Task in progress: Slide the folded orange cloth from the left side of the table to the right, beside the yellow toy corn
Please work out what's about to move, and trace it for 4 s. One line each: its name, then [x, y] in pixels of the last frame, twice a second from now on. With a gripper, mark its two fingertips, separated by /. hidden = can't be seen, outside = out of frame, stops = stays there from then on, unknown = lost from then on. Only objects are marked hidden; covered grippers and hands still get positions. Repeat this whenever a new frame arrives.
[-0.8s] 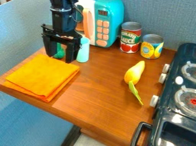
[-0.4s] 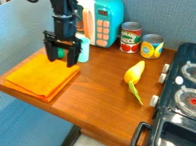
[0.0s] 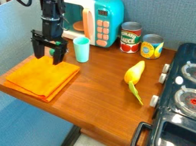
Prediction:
folded orange cloth: [42, 78] [42, 78] [42, 78] [43, 78] [51, 82] [79, 90] [90, 97] [90, 103] [90, 107]
yellow toy corn with green leaf: [134, 79] [134, 79] [134, 79] [134, 79] [134, 79] [134, 79] [135, 79] [136, 82] [137, 84]
black robot gripper: [39, 58]/[56, 65] [33, 64]/[49, 73] [33, 68]/[49, 76] [32, 72]/[48, 79] [40, 79]/[56, 84] [68, 85]/[83, 92] [79, 91]/[96, 98] [78, 97]/[96, 104] [77, 100]/[96, 108]

